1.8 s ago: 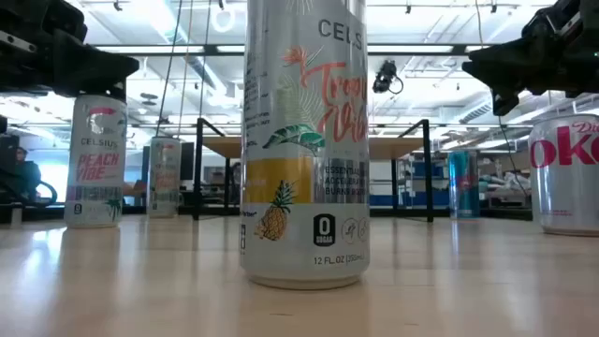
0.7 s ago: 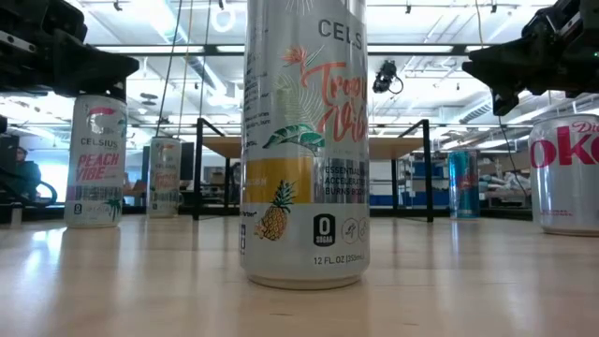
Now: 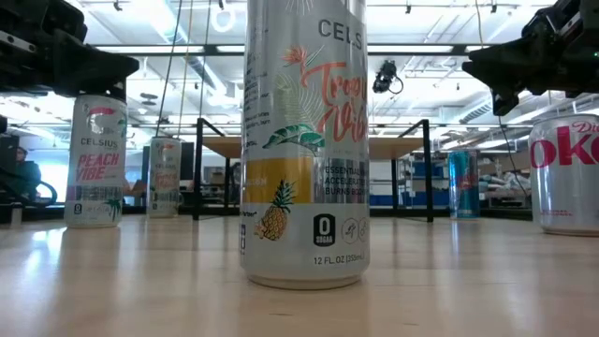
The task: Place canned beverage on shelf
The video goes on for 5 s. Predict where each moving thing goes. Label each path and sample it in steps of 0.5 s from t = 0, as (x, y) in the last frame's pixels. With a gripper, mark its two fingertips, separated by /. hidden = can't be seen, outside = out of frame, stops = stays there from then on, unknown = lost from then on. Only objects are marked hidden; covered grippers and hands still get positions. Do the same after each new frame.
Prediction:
robot's left gripper: (137, 67)/(137, 67) (137, 67)/(137, 67) (137, 68)/(137, 68) (137, 67)/(137, 67) (134, 70)/(134, 70) (143, 51)/(143, 51) (142, 14)/(142, 14) (170, 2)/(170, 2) (200, 18)/(198, 15) (219, 36)/(210, 13) (221, 33)/(212, 9)

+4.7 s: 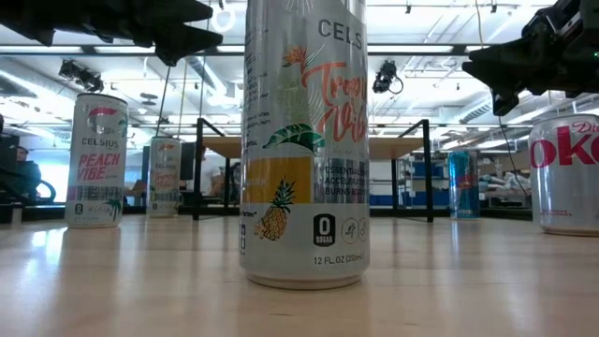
robot's left gripper: (221, 38)/(212, 14) (222, 30)/(213, 5) (213, 48)/(215, 32) (175, 61)/(181, 53) (167, 91)/(176, 89) (165, 120)/(179, 119) (161, 130)/(177, 128) (161, 141)/(178, 138) (162, 141)/(179, 139) (158, 135)/(175, 134) (155, 137)/(173, 134)

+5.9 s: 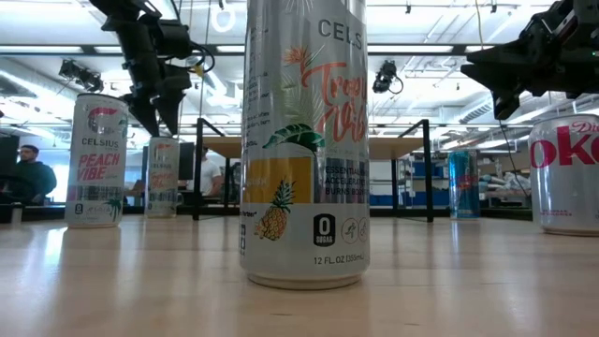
white Celsius Tropical Vibe can: (162, 177) (163, 177) (164, 177) (163, 175) (162, 163) (167, 139) (177, 113) (184, 96) (197, 83) (211, 72) (226, 72)
wooden shelf with black frame: (313, 167) (313, 167) (313, 167) (313, 167) (313, 167) (313, 167) (313, 167) (313, 167) (319, 167) (327, 167) (332, 167)
robot's left gripper: (158, 137)/(174, 133) (159, 146)/(176, 144) (158, 147)/(173, 144) (159, 146)/(172, 144) (158, 133)/(171, 130) (160, 111)/(173, 106) (167, 86)/(181, 80) (174, 69)/(188, 62) (176, 65)/(191, 57) (202, 59)/(215, 50) (217, 51)/(231, 42)
robot's right gripper: (467, 60)/(461, 71) (467, 60)/(461, 71) (467, 61)/(461, 71) (467, 61)/(461, 71) (467, 65)/(461, 76) (467, 67)/(461, 77) (467, 67)/(461, 77) (467, 67)/(461, 77) (467, 67)/(461, 77) (465, 69)/(460, 79) (465, 72)/(460, 82)

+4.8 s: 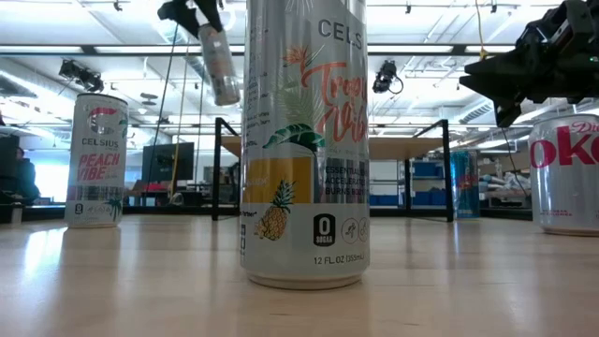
white Celsius Tropical Vibe can: (219, 65) (235, 84) (252, 103) (253, 104) (256, 109) (256, 109) hidden hidden hidden hidden hidden
robot's left gripper: (206, 43)/(219, 33) (233, 74)/(246, 67) (238, 79)/(251, 72) (240, 78)/(253, 72) (244, 87)/(257, 80) (245, 87)/(258, 80) (244, 88)/(259, 80) (244, 75)/(259, 66) (236, 47)/(248, 35) (235, 46)/(246, 35) (229, 34)/(240, 21)
robot's right gripper: (465, 72)/(460, 82) (465, 73)/(460, 83) (465, 77)/(460, 88) (465, 78)/(460, 88) (465, 77)/(460, 88) (465, 77)/(460, 88) (465, 78)/(460, 88) (465, 77)/(460, 88) (470, 38)/(463, 50) (480, 9)/(473, 22) (481, 8)/(473, 21)

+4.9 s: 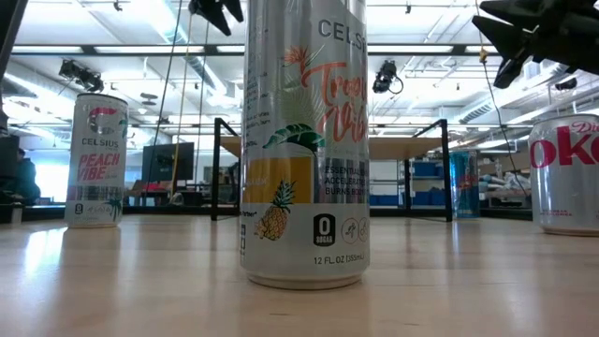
robot's left gripper: (229, 35)/(240, 22) (229, 34)/(240, 21) (222, 37)/(232, 24) (215, 15)/outside (212, 3)/outside outside outside outside outside outside (177, 25)/(180, 1)
robot's right gripper: (481, 8)/(473, 21) (481, 8)/(473, 21) (477, 14)/(470, 27) (476, 16)/(470, 28) (482, 7)/(469, 30) outside/(464, 38) outside/(464, 38) outside/(464, 37) outside/(464, 37) outside/(466, 33) outside/(469, 25)

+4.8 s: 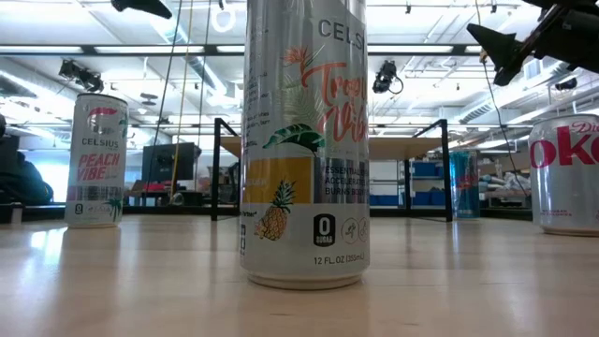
robot's left gripper: (172, 18)/outside (185, 37)/(188, 15) (196, 56)/(198, 33) (209, 39)/(205, 13) (209, 39)/(205, 14) (209, 39)/(205, 15) (209, 39)/(205, 15) (209, 38)/(205, 15) (208, 40)/(204, 16) stops
robot's right gripper: outside/(468, 28) outside/(473, 15) (471, 13)/(461, 43) (454, 32)/(466, 48) (440, 41)/(459, 48) (444, 78)/(468, 82) (438, 111)/(461, 111) (437, 116)/(458, 116) (448, 128)/(475, 127) (451, 148)/(478, 144) (446, 146)/(475, 145)

